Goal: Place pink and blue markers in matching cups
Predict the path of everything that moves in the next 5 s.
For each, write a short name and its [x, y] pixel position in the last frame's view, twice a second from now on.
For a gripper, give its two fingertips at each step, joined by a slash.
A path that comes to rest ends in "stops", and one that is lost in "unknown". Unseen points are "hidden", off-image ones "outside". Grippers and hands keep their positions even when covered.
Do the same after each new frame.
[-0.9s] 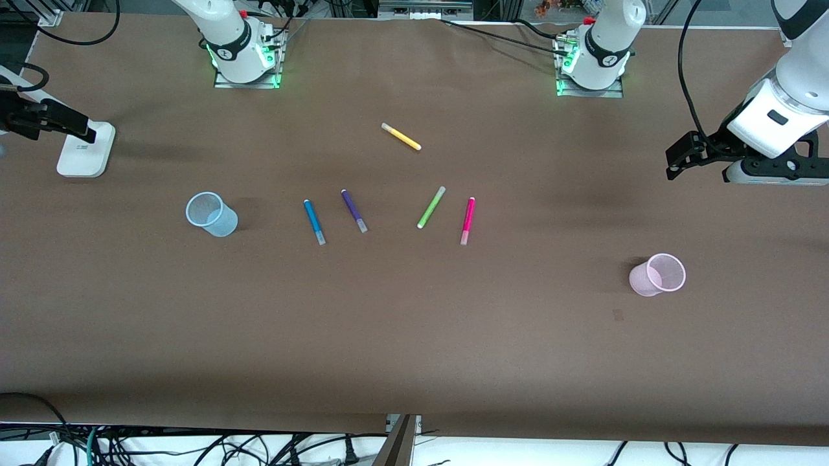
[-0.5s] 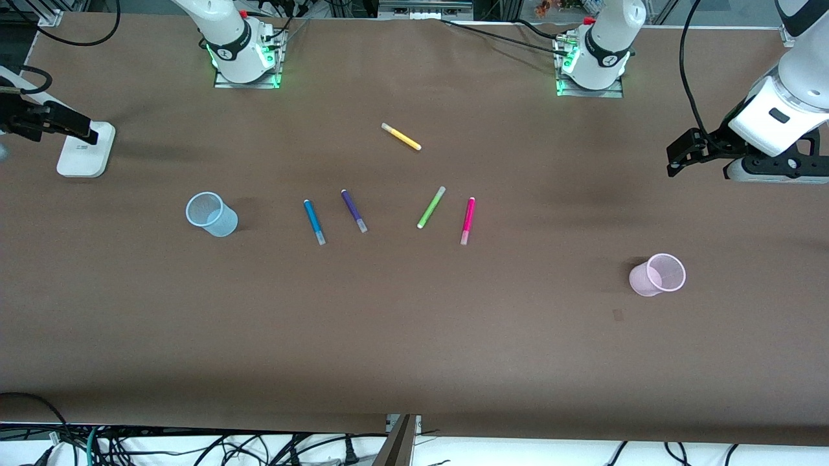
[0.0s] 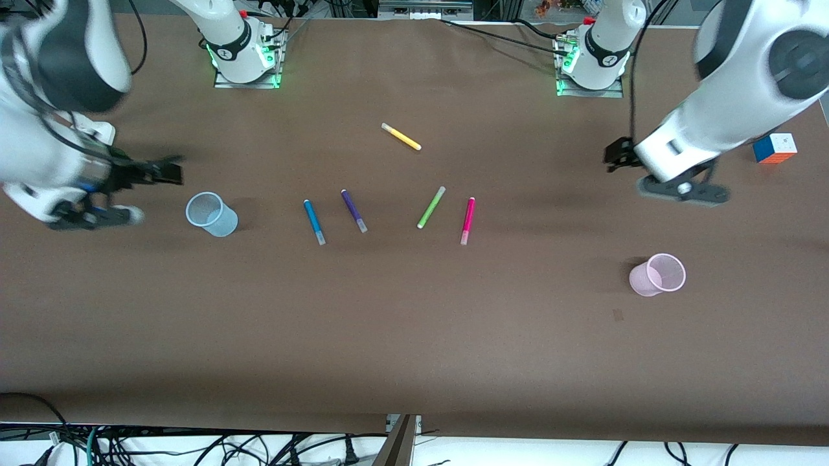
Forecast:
blue marker: [313, 221] [313, 221] [313, 221] [313, 221] hidden hidden hidden [211, 210] stops
pink marker: [468, 220] [468, 220] hidden hidden hidden hidden hidden [628, 254] [647, 267] [660, 277] [659, 278]
robot's left gripper: [614, 167]/[662, 174] [525, 220]/[563, 234] [470, 231]/[503, 244] [450, 235]/[481, 246] [454, 237]/[470, 242] [467, 238]/[473, 240] [539, 254]/[545, 258] [588, 266]/[593, 271] [640, 269]/[642, 276] [657, 283]/[659, 290] [663, 273]/[669, 293]
robot's right gripper: [128, 182]/[175, 179] [239, 232]/[277, 222] [287, 243]/[320, 230] [295, 246]/[327, 234] [306, 245]/[326, 237] [308, 246]/[314, 244] [257, 225]/[262, 220] [223, 210]/[224, 204] [214, 208]/[214, 201] [218, 210]/[217, 202] [188, 230]/[193, 194]

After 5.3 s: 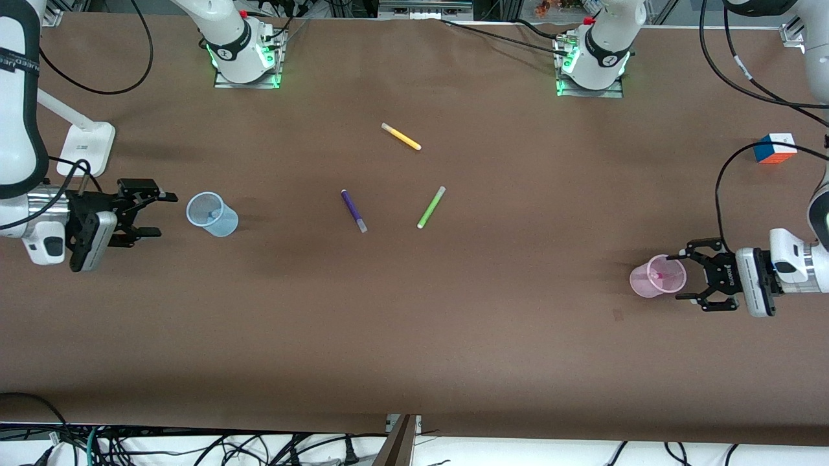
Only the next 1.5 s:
robot's left gripper: [669, 260]/[678, 295] [689, 232]/[711, 268] [673, 199]/[717, 219] [689, 182]/[742, 186]
robot's right gripper: [159, 230]/[175, 199] [149, 212]/[181, 204] [135, 175]/[177, 173] [59, 130]/[111, 131]

